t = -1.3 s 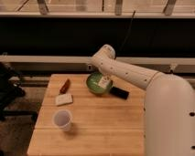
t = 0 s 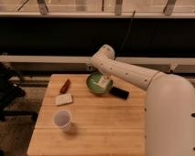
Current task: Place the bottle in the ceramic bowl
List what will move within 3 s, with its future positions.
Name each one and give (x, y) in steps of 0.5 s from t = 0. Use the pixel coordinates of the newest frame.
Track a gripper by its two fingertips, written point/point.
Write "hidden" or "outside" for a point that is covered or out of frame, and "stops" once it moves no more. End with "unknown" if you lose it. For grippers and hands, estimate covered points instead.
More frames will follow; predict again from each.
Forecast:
small bottle with white label: (104, 81) (102, 81) (100, 80) (99, 81) stops
robot's right gripper: (113, 81)/(102, 75) (109, 80)/(104, 77) (104, 78)/(103, 77) (102, 79)/(99, 78) (107, 82)/(96, 77) (109, 82)/(94, 76) (110, 82)/(95, 76)

